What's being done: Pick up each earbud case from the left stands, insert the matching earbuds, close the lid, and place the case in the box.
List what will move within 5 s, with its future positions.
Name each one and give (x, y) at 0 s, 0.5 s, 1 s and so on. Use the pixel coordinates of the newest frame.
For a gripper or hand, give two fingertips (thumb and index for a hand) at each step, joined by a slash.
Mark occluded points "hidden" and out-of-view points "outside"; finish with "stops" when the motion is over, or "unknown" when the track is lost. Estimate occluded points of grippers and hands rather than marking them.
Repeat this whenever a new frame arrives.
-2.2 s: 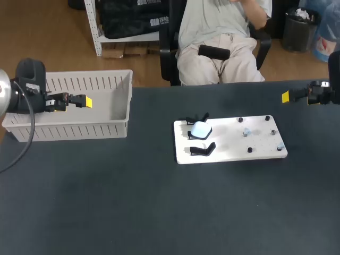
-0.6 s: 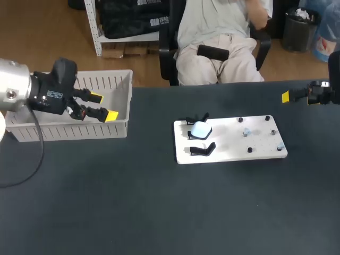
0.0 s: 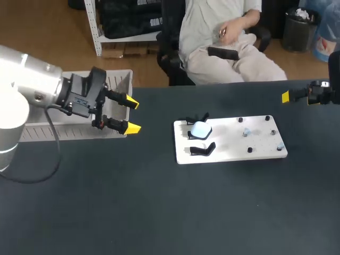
light blue earbud case: (201, 130) (201, 130) (201, 130) (201, 130) (201, 130) (201, 130) (201, 130) (201, 130) (199, 125) (194, 112) (188, 105)
hand on the left: outside (217, 57)/(213, 75) (257, 71)/(258, 81) (307, 71)/(306, 80) outside outside outside outside outside outside outside
hand on the right: (220, 32)/(222, 41) (246, 54)/(250, 59) (296, 57)/(300, 61) outside outside outside outside outside outside outside outside
robot's left gripper: (137, 106)/(138, 128) (162, 111)/(162, 132) (178, 117)/(178, 133) (187, 123)/(187, 137) (194, 125)/(194, 136) (197, 125)/(197, 136) (198, 126)/(198, 136) (200, 128)/(200, 137) (200, 130)/(200, 136) (195, 115)/(195, 120) (187, 104)/(187, 109)

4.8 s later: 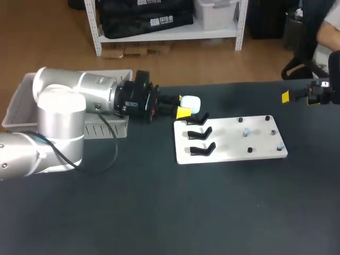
light blue earbud case: (190, 105) (184, 105) (185, 107) (191, 112) (198, 116) (205, 118) (203, 120) (202, 121) stops
robot's left gripper: (191, 105)/(191, 111) (183, 105)/(183, 111) (183, 106)/(183, 112) (192, 111)/(192, 117) (203, 115)/(203, 122) (207, 118)/(207, 124) (205, 120)/(205, 126) stops
robot's right gripper: (285, 100)/(309, 102) (285, 100)/(309, 102) (285, 100)/(308, 102) (274, 109)/(296, 106) (246, 123)/(268, 117) (228, 127)/(251, 120) (215, 127)/(238, 120) (208, 127)/(233, 120) (207, 128)/(231, 121) (207, 127)/(231, 121) (207, 123)/(232, 118)

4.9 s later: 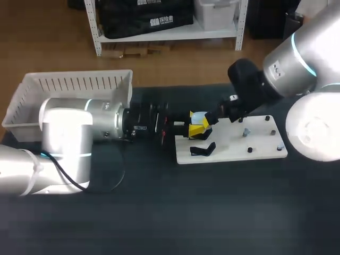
light blue earbud: (281, 146) (281, 146) (281, 146) (281, 146) (281, 146) (281, 146) (281, 146) (281, 146) (282, 146) (279, 140) (258, 124)
robot's right gripper: (207, 125)/(231, 120) (215, 113)/(239, 107) (257, 122)/(285, 114) (280, 150)/(310, 138) (275, 150)/(304, 140) (277, 146)/(290, 141) (278, 148)/(288, 145) (279, 150)/(287, 147) (281, 149)/(286, 147) (279, 144)/(284, 142) (259, 127)/(266, 125)

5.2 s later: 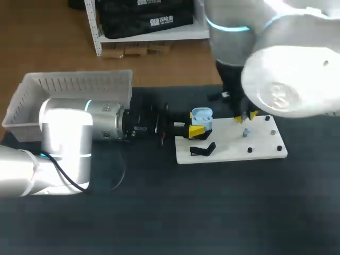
light blue earbud: (245, 116) (221, 113) (218, 109) (211, 109) (210, 108) (211, 105) (206, 109) (204, 111) stops
robot's right gripper: (245, 121)/(252, 119) (221, 117)/(227, 114) (217, 112)/(224, 111) (211, 112)/(218, 112) (210, 110)/(217, 110) (211, 108)/(217, 110) (206, 112)/(212, 113) (205, 113)/(211, 115) stops

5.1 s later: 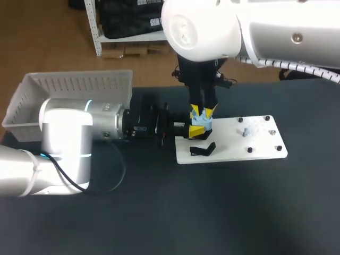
robot's right gripper: (204, 116)/(210, 117) (205, 118)/(211, 119) (201, 117)/(215, 121) (204, 105)/(221, 110) (238, 100)/(260, 104) (248, 105)/(269, 108) (244, 120)/(259, 122) (243, 130)/(256, 131) (244, 131)/(256, 132) (244, 132)/(255, 133) (243, 133)/(253, 134)

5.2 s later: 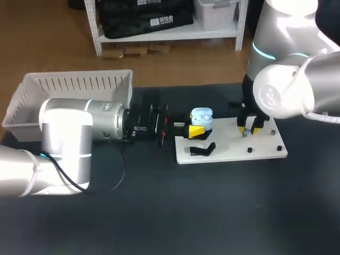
light blue earbud: (246, 132) (247, 131) (249, 126) (253, 114) (244, 107) (235, 101) (222, 102) (207, 108) (201, 111) (198, 112) (197, 113)
robot's right gripper: (244, 133)/(253, 133) (246, 134)/(252, 134) (248, 127)/(253, 127) (253, 112)/(259, 112) (244, 101)/(250, 101) (241, 99)/(248, 98) (215, 103)/(222, 102) (204, 110)/(210, 108) (198, 115)/(203, 112) stops

